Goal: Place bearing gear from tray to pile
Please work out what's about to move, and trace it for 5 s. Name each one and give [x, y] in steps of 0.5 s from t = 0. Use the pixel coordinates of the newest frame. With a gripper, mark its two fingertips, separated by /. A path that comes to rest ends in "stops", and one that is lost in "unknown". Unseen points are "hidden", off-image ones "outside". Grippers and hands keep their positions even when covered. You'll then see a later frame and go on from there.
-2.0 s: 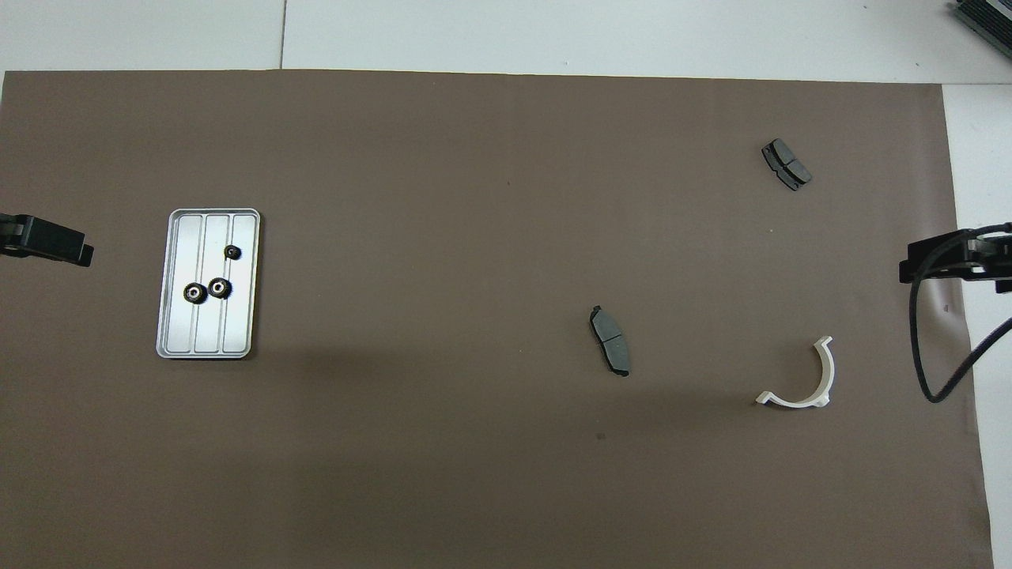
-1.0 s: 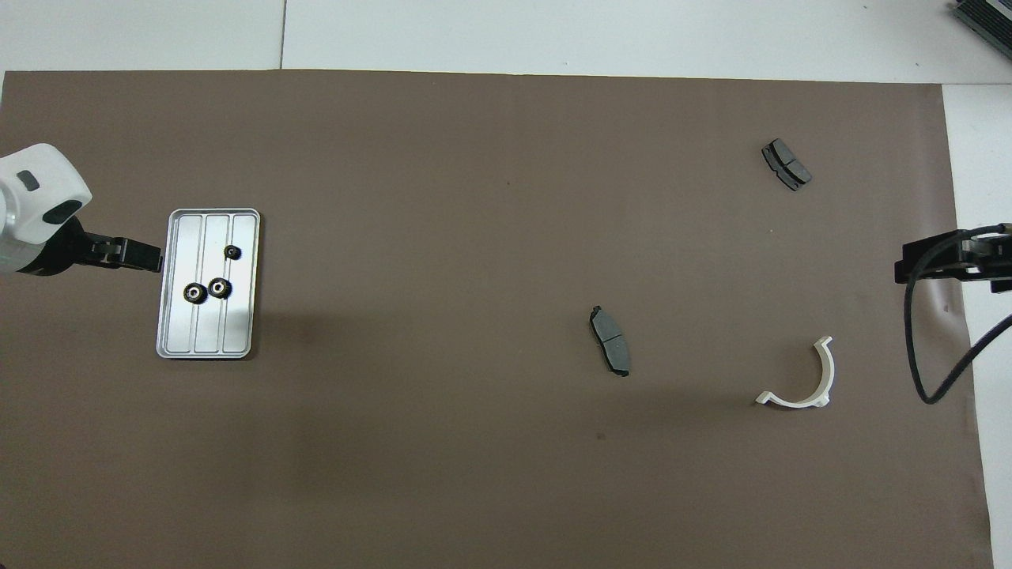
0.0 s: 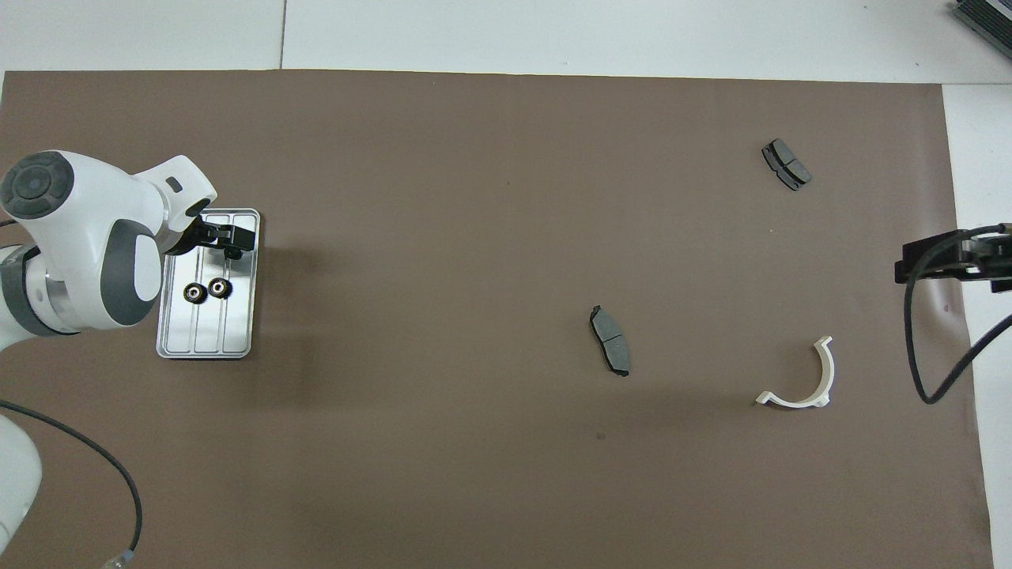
small black bearing gear: [232, 251] [232, 251] [232, 251] [232, 251] [235, 249] [290, 226] [406, 238] [499, 281] [485, 296] stops
robot's left gripper: [243, 242]/[188, 237] [245, 243]/[190, 240] [241, 247]/[202, 244] [237, 248]/[213, 247] [233, 247]/[220, 246] [255, 216]/[241, 216] [399, 243]/[385, 245] [482, 285]/[468, 287] [488, 266]/[439, 276] [290, 219]/[228, 220] [204, 251]/[153, 226]

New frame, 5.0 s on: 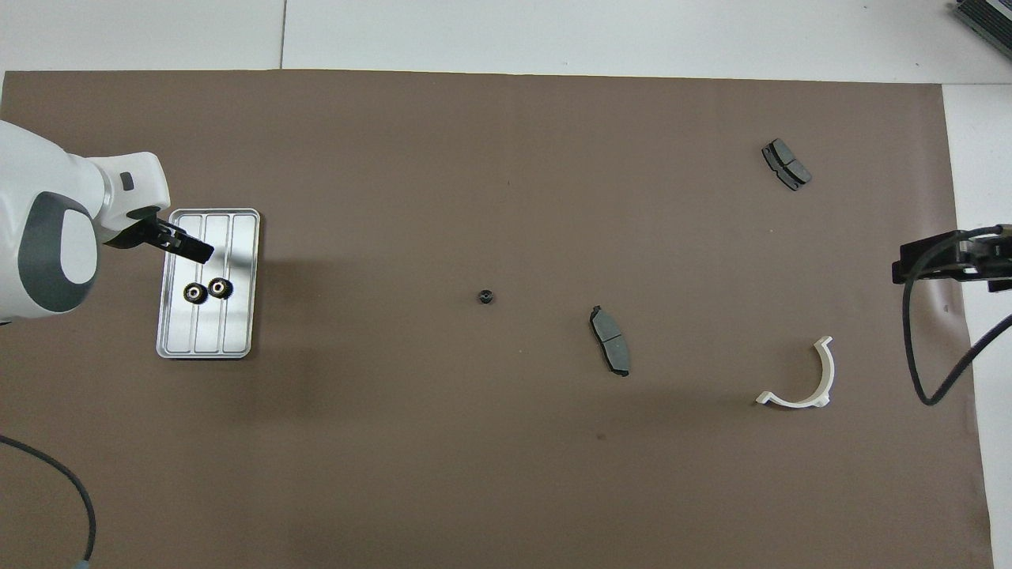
black bearing gear with silver hub: [220, 288] [220, 288] [220, 288] [220, 288] [220, 288] [220, 288] [219, 288] [221, 280] [261, 258] [280, 251] [355, 262]
robot's left gripper: [204, 250]/[153, 226] [202, 283]/[171, 238] [211, 303]/[194, 257] [223, 305]/[212, 266] [224, 306]/[214, 271] [221, 304]/[212, 275] [219, 298]/[213, 280] [216, 276]/[202, 262] [262, 256]/[241, 251] [281, 253]/[259, 253] [350, 265]/[328, 267]
robot's right gripper: [990, 279]/[900, 272] [801, 251]/[726, 247] [630, 265]/[564, 260] [548, 282]/[490, 278] [515, 291]/[464, 288] [509, 294]/[468, 291] [507, 301]/[470, 300] [498, 301]/[475, 300] [493, 299]/[480, 298] [502, 286]/[489, 285] [608, 231]/[593, 229]

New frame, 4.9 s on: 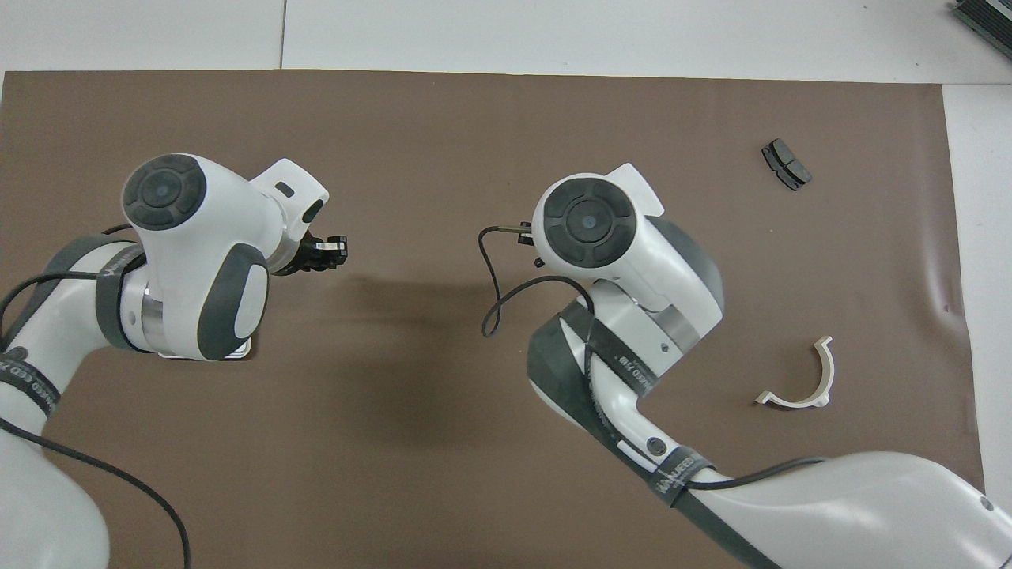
black bearing gear with silver hub: [335, 256] [452, 289] hidden [460, 305] [460, 305] [460, 305] hidden hidden hidden hidden hidden
robot's left gripper: [329, 259]/[307, 261] [435, 292]/[414, 296] [473, 301]/[448, 304] [440, 280]/[393, 279] [271, 252]/[224, 239] [199, 266]/[163, 237] [186, 287]/[164, 255] [190, 300]/[172, 269] [197, 309]/[181, 279] [197, 311]/[185, 285] [196, 307]/[188, 290]
robot's right gripper: [580, 243]/[565, 241] [707, 194]/[693, 191] [716, 186]/[703, 184] [733, 187]/[692, 179] [715, 189]/[656, 180] [577, 240]/[515, 231] [505, 294]/[448, 289] [488, 299]/[433, 295] [488, 307]/[441, 305] [481, 306]/[448, 304] [474, 299]/[454, 298]

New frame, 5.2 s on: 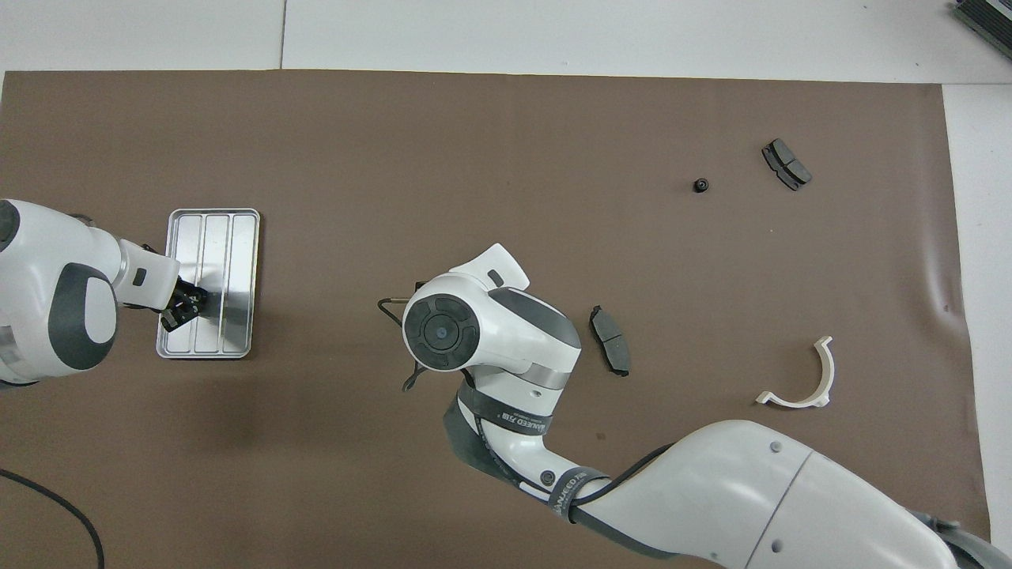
black bearing gear with silver hub: hidden hidden [705, 205] [769, 225] [765, 236] hidden hidden [765, 237] stops
black bearing gear with silver hub: [196, 296] [231, 269] [352, 273] [468, 299] [505, 315] [492, 315] [492, 315] [492, 315] hidden hidden hidden
robot's left gripper: [195, 304]/[186, 288] [227, 268]/[210, 258] [357, 273]/[335, 271] [468, 301]/[447, 301] [507, 313]/[474, 311] [449, 261]/[390, 262] [258, 242]/[193, 241] [144, 258]/[69, 255] [117, 264]/[34, 259] stops
robot's right gripper: [483, 287]/[462, 285] [588, 232]/[564, 226] [734, 206]/[712, 203] [777, 229]/[758, 228] [789, 229]/[759, 229] [801, 214]/[747, 210] [716, 206]/[657, 195] [586, 254]/[526, 243] [519, 289]/[463, 283] [510, 311]/[456, 308] [509, 312]/[456, 309]

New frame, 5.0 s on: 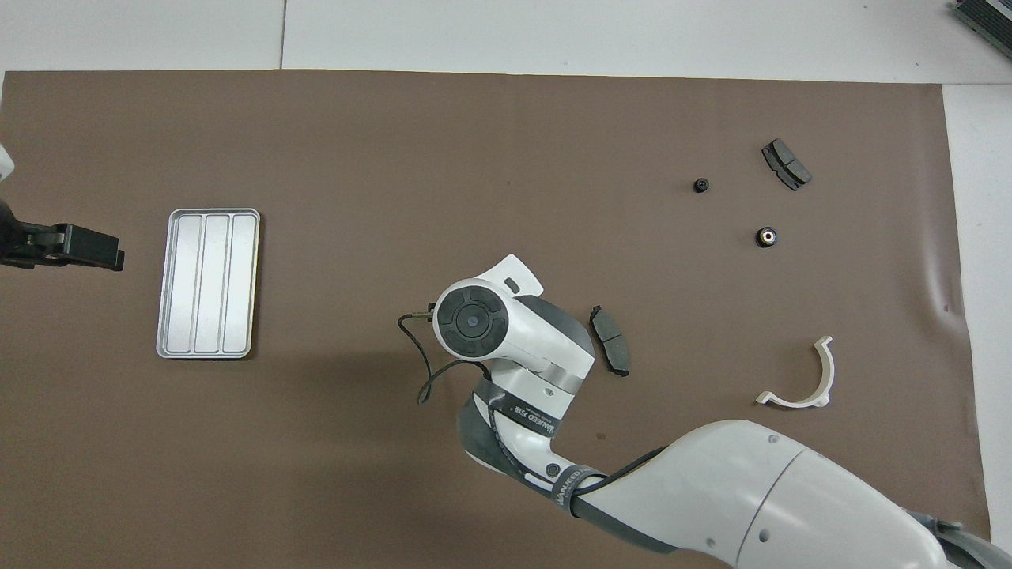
black bearing gear with silver hub: hidden hidden hidden hidden hidden hidden [701, 242] [721, 269] [718, 280] stops
robot's right gripper: [509, 312]/[456, 309] [513, 316]/[467, 313] [505, 313]/[472, 311] [502, 312]/[482, 311] [508, 303]/[488, 301] [623, 252]/[600, 248] [724, 246]/[702, 246] [740, 266]/[719, 266] [737, 277]/[712, 277] [773, 240]/[716, 238] [842, 211]/[772, 205]

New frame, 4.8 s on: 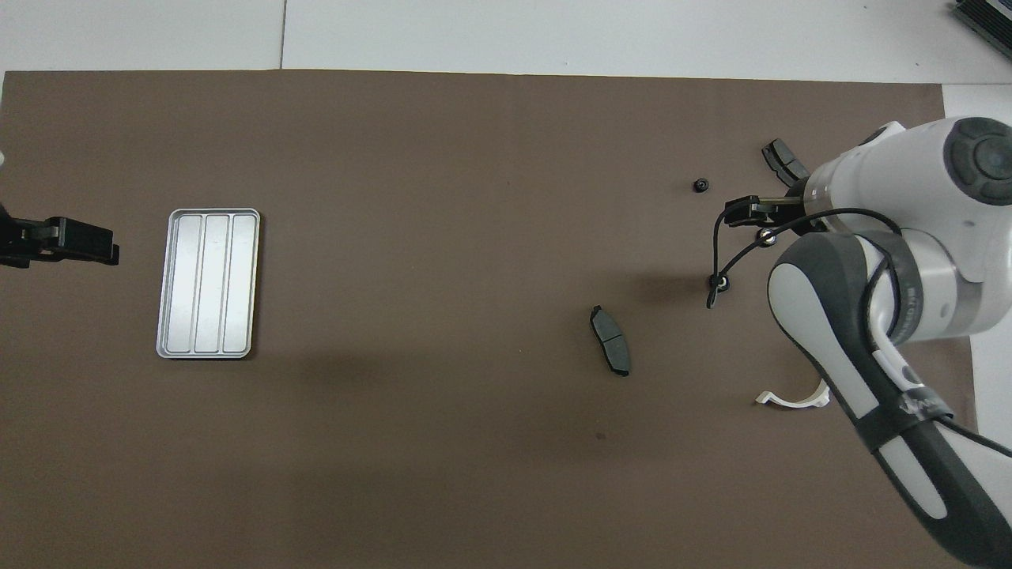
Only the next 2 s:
robot's right gripper: [802, 219]/[738, 216] [908, 223]/[831, 213] [966, 250]/[882, 238] [966, 260]/[881, 250] [969, 267]/[883, 257]

